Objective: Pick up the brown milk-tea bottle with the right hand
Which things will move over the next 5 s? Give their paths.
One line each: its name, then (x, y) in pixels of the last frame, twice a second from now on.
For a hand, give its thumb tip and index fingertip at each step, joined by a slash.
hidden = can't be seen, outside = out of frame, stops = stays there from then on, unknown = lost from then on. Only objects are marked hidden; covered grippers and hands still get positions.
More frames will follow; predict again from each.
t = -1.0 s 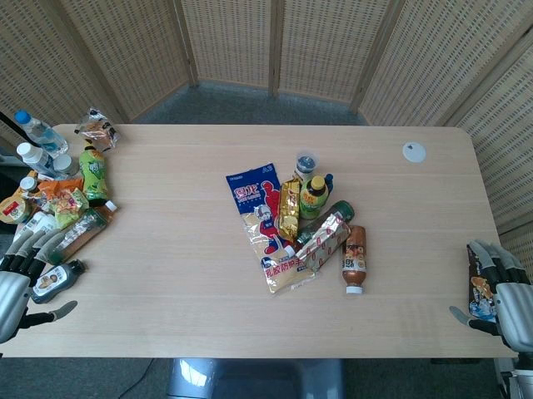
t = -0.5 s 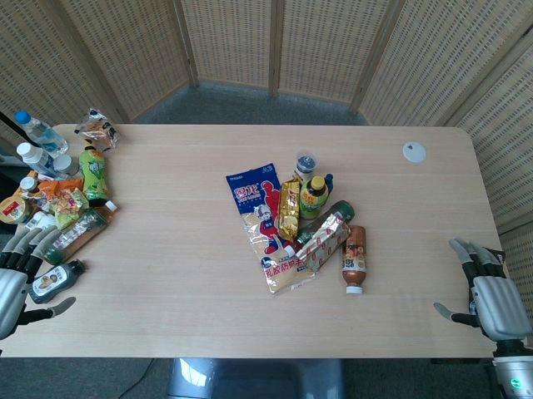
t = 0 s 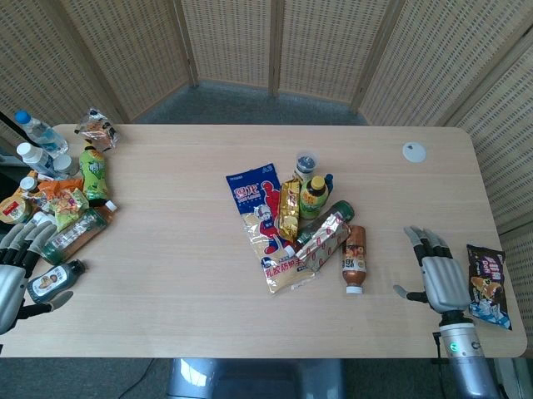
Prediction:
brown milk-tea bottle: (354, 259) (354, 259) (354, 259) (354, 259) (356, 257) (369, 247) (379, 240) (383, 238) (381, 239) (381, 238) (385, 235)
left robot hand: (72, 293)/(55, 226) (71, 291)/(55, 225) (72, 291)/(57, 225) (74, 291)/(59, 225) (76, 291)/(62, 225) (77, 293)/(65, 226) (80, 294)/(68, 228) (81, 295)/(70, 228) (78, 294)/(66, 228) stops
right robot hand: (394, 287)/(406, 228) (360, 282)/(370, 225) (349, 281)/(358, 227) (344, 282)/(351, 229) (345, 281)/(352, 227) (371, 271)/(384, 221) (386, 263)/(403, 213) (368, 260)/(385, 213) (371, 247)/(389, 203) (371, 248)/(389, 208) (374, 245)/(392, 215)

